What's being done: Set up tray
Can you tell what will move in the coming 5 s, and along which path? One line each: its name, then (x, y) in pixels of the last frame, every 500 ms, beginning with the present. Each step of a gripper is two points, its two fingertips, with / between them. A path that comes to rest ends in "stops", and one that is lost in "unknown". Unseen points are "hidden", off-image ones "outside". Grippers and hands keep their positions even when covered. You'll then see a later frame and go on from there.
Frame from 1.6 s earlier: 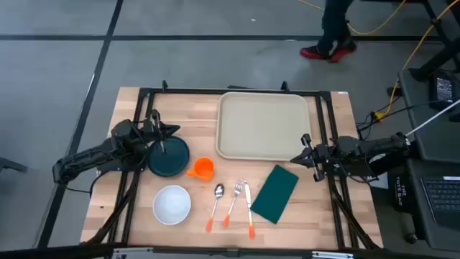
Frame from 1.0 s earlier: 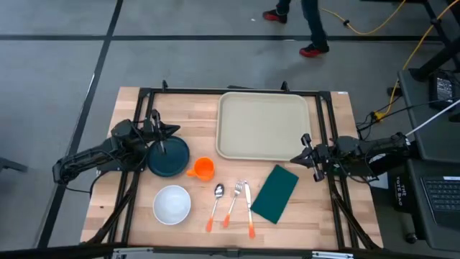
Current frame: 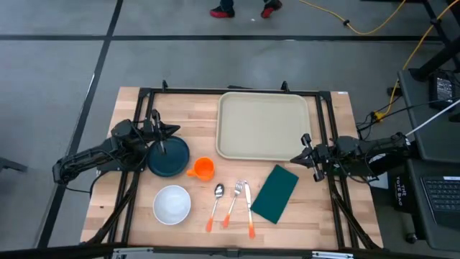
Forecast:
robot's left gripper: (180, 127)/(180, 127) (180, 127)/(180, 127) (180, 127)/(180, 127) (180, 127)/(180, 127) (180, 127)/(180, 127) (180, 127)/(181, 127) (180, 127)/(180, 127) (180, 127)/(180, 127) (180, 127)/(180, 127) (181, 128)/(181, 128) (190, 130)/(190, 130)
robot's right gripper: (291, 162)/(290, 161) (291, 162)/(290, 161) (291, 162)/(290, 161) (291, 162)/(290, 161) (291, 162)/(290, 161) (291, 162)/(290, 161) (291, 162)/(290, 161) (291, 161)/(290, 161) (290, 157)/(289, 156) (288, 146)/(288, 146) (276, 138)/(277, 138)

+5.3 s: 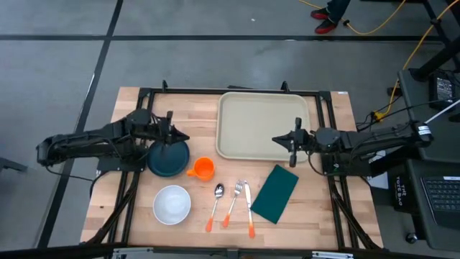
robot's left gripper: (190, 139)/(190, 139) (193, 153)/(193, 153) (196, 157)/(196, 157) (199, 157)/(199, 158) (199, 155)/(200, 160) (200, 159)/(199, 169) (200, 168)/(199, 179) (199, 171)/(198, 181) (189, 166)/(189, 176) (192, 168)/(191, 178) (197, 172)/(195, 182)
robot's right gripper: (272, 140)/(272, 139) (271, 150)/(271, 150) (270, 154)/(270, 153) stops

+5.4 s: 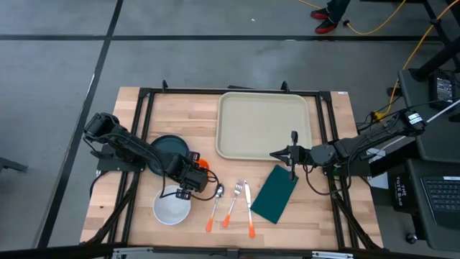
orange cup: (198, 170) (198, 168) (200, 166) (206, 158) (213, 150) (221, 130) (228, 112) (233, 102) (237, 99) stops
robot's left gripper: (196, 173)/(194, 181) (196, 175)/(196, 175) (197, 176)/(197, 176) (203, 169)/(203, 169) (210, 158)/(210, 158) (221, 134)/(220, 134) (227, 119)/(227, 119) (232, 110)/(232, 110) (237, 106)/(237, 106) stops

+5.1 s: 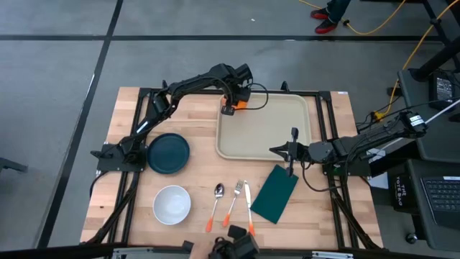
robot's left gripper: (237, 105)/(237, 106) (236, 106)/(236, 106) (236, 106)/(236, 106) (237, 104)/(236, 107) (237, 103)/(236, 106) (239, 101)/(238, 105) (241, 104)/(240, 105) (232, 123)/(232, 123) (204, 136)/(204, 136) (190, 151)/(190, 151) (186, 160)/(187, 161)

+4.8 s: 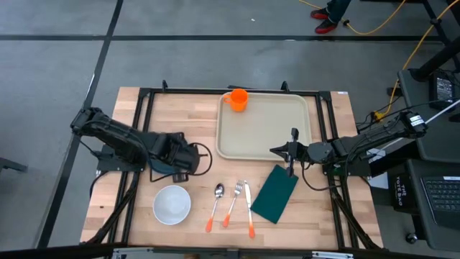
dark teal plate: (168, 153) (168, 153) (168, 153) (168, 153) (168, 153) (168, 153) (168, 153) (170, 154) (172, 150) (181, 151) (189, 148)
robot's left gripper: (187, 159)/(187, 159) (186, 159)/(187, 162) (185, 155)/(189, 162) (185, 159)/(190, 166) (184, 162)/(188, 168) (183, 161)/(186, 167) (179, 162)/(183, 168) (183, 163)/(187, 169) (184, 166)/(184, 167) (186, 168)/(186, 168) (193, 168)/(193, 168)

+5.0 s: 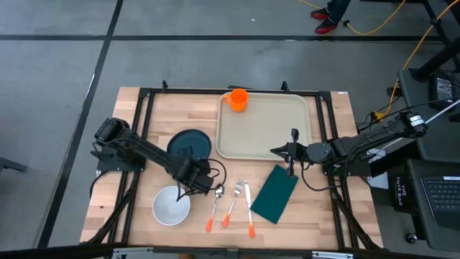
dark teal plate: (189, 148) (208, 145) (222, 139) (238, 127) (241, 131) (241, 133) stops
robot's left gripper: (193, 168)/(193, 168) (209, 166)/(209, 166) (220, 158)/(220, 158) (233, 146)/(233, 146) (236, 149)/(236, 149) (237, 151)/(236, 151) (236, 152)/(236, 152) (235, 154)/(235, 155) stops
robot's right gripper: (270, 151)/(270, 150) (270, 151)/(270, 150) (272, 153)/(272, 152) (283, 153)/(283, 153) stops

